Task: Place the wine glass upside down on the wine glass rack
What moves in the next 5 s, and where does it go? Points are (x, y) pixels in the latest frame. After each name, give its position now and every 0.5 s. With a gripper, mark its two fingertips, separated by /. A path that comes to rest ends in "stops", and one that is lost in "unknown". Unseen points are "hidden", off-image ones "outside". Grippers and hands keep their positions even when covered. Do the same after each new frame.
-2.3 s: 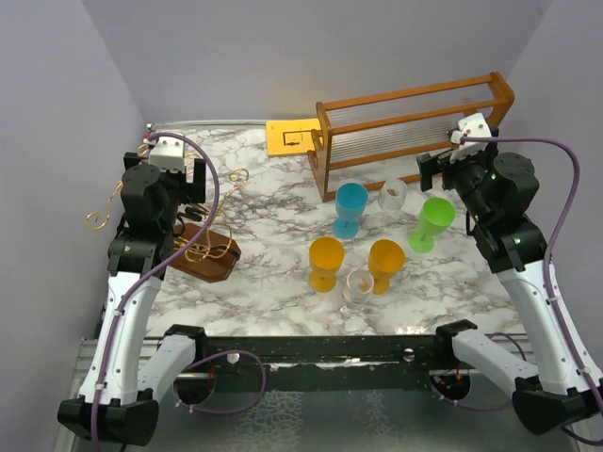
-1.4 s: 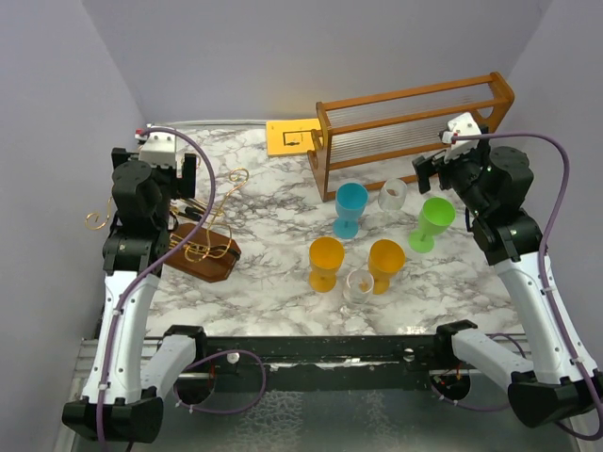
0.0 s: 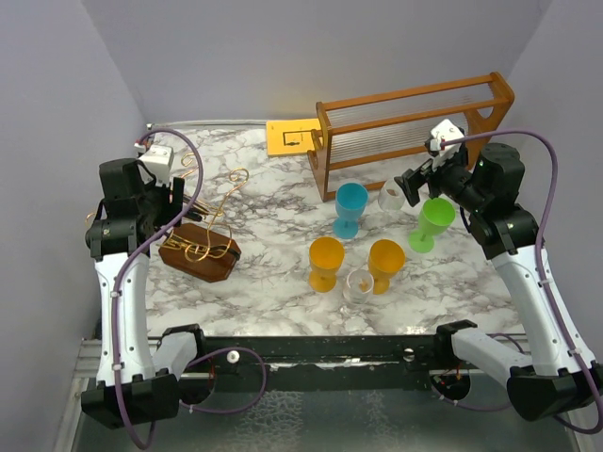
gold wire wine glass rack with wooden base: (177, 217) (181, 212) (184, 207) (192, 205) (201, 203) (214, 199) (230, 194) (236, 192) stops
robot's left gripper: (148, 202)/(177, 207) (161, 193)/(185, 198) (174, 189)/(194, 193) (186, 190)/(205, 194) (197, 186)/(214, 191) (215, 178)/(230, 184) (232, 168)/(247, 174) (225, 167)/(251, 181) (209, 175)/(241, 194) (174, 154)/(213, 173) (175, 150)/(213, 170)
robot's right gripper: (396, 177)/(428, 150) (394, 178)/(426, 151) (392, 179)/(423, 151) (391, 179)/(422, 152) (389, 180)/(419, 152) (387, 181)/(416, 154) (386, 182)/(415, 155) (386, 183)/(413, 155) (382, 208)/(401, 175) (393, 240)/(404, 211) (385, 247)/(390, 230)

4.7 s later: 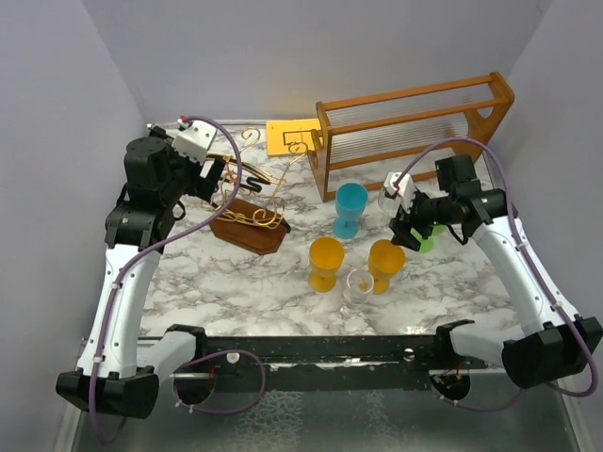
orange wine glass: (385, 265) (385, 265) (399, 253) (382, 205) (360, 159) (343, 131) (334, 129) (320, 129) (306, 128) (238, 101) (169, 79)
robot's left gripper: (173, 152)/(212, 171) (174, 145)/(212, 164) (172, 118)/(212, 137) (197, 102)/(236, 119) (249, 114)/(273, 125) (282, 132)/(296, 139) (296, 141)/(302, 144) (301, 144)/(303, 145) (289, 140)/(289, 140) (205, 109)/(206, 109) (111, 86)/(113, 86)
robot's right gripper: (391, 241)/(400, 217) (385, 246)/(388, 238) (401, 235)/(402, 233) (397, 191)/(398, 188) (375, 135)/(376, 133) (364, 111)/(365, 109) (362, 111)/(363, 109) (359, 117)/(360, 116) (352, 135)/(371, 108) (359, 138)/(387, 102) (345, 198)/(357, 162)

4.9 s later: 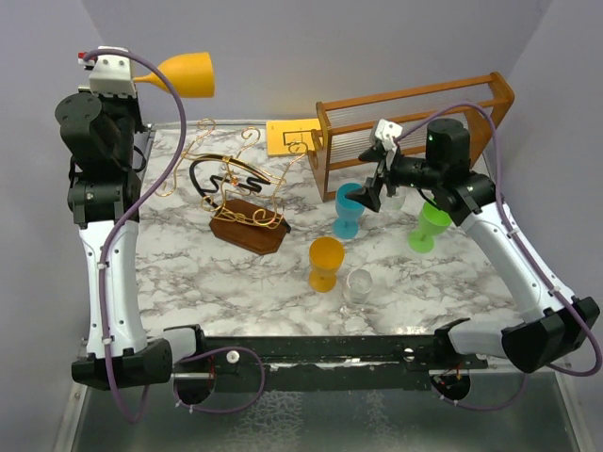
orange wine glass: (172, 75) (152, 93) (138, 117) (171, 130) (195, 142) (199, 145) (200, 145) (204, 147) (208, 149) (212, 150) (216, 149)
robot's left gripper: (122, 89)/(123, 89) (83, 82)/(84, 82) (116, 102)/(116, 103) (159, 111)/(159, 112) (187, 113)/(187, 114) (193, 114)/(193, 114) (196, 116)/(196, 116) (199, 118)/(199, 119) (201, 119)/(201, 120) (203, 122)/(203, 122) (205, 124)/(206, 125)
robot's right gripper: (345, 194)/(358, 158) (346, 202)/(356, 164) (345, 205)/(354, 167) (344, 207)/(353, 169) (344, 207)/(352, 170) stops

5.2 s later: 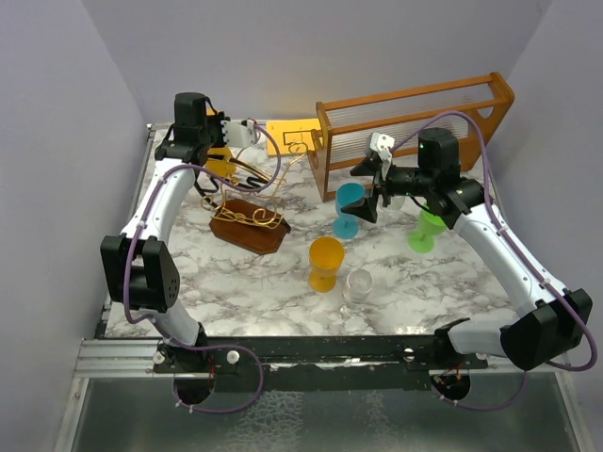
orange wine glass: (325, 263) (325, 263) (325, 263) (325, 263) (325, 263) (325, 263) (325, 263) (325, 267) (333, 230) (342, 187) (350, 145)
robot's left gripper: (204, 121)/(204, 122) (197, 126)/(197, 127) (194, 125)/(196, 130) (189, 128)/(191, 138) (177, 120)/(186, 143) (163, 107)/(195, 131) (163, 110)/(197, 134) (164, 115)/(199, 139) (161, 109)/(200, 130) (173, 76)/(216, 94) (226, 85)/(256, 96)
robot's right gripper: (341, 209)/(349, 173) (341, 209)/(349, 174) (340, 209)/(348, 175) (340, 209)/(348, 175) (339, 208)/(347, 173) (321, 252)/(321, 220) (323, 255)/(323, 238) (322, 247)/(322, 245) (323, 236)/(323, 234) (352, 186)/(352, 184) (367, 122)/(368, 119)

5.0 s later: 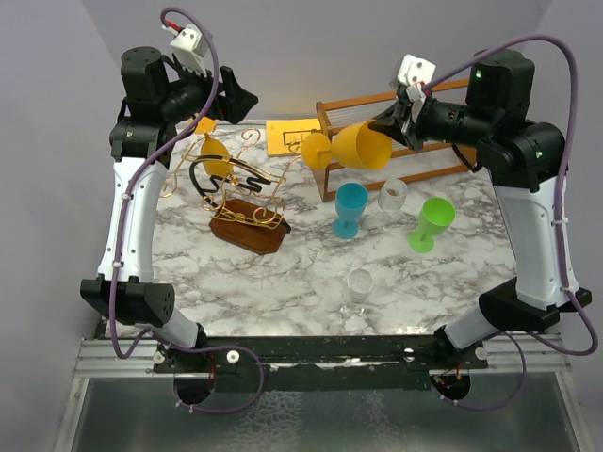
orange wine glass: (351, 146) (335, 124) (322, 105) (318, 102) (318, 102) (310, 108) (256, 93) (170, 94) (102, 113) (78, 133) (93, 148)
robot's left gripper: (224, 85)/(255, 96) (244, 82)/(266, 89) (258, 96)/(274, 98) (272, 109)/(281, 110) (283, 113)/(284, 113) (279, 115)/(279, 115) (216, 96)/(217, 97) (124, 88)/(125, 89) (45, 128)/(46, 128) (36, 134)/(37, 134) (57, 144)/(58, 144)
robot's right gripper: (368, 124)/(369, 122) (352, 98)/(353, 96) (343, 87)/(344, 85) (340, 85)/(342, 83) (339, 84)/(340, 83) (331, 96)/(349, 72) (339, 97)/(368, 61) (337, 129)/(360, 93) (339, 183)/(350, 146) (342, 207)/(349, 169) (340, 211)/(347, 175)

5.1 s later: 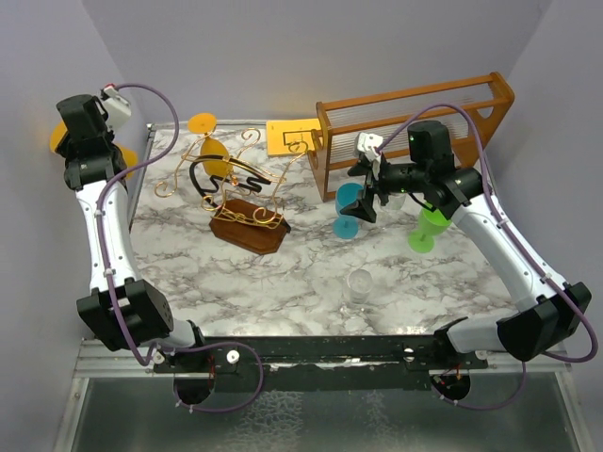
orange wine glass: (95, 151) (133, 169) (153, 176) (170, 183) (174, 191) (172, 199) (170, 207) (168, 211) (166, 213) (168, 212) (170, 207)
robot's left gripper: (62, 144)/(63, 145) (99, 146)/(100, 147) (148, 149)/(148, 150) (160, 152)/(160, 152) (163, 160)/(163, 161) (163, 166)/(163, 166) (159, 176)/(159, 176) (152, 180)/(152, 181) (148, 182)/(148, 183) (148, 182)/(149, 184) (148, 182)/(150, 188)

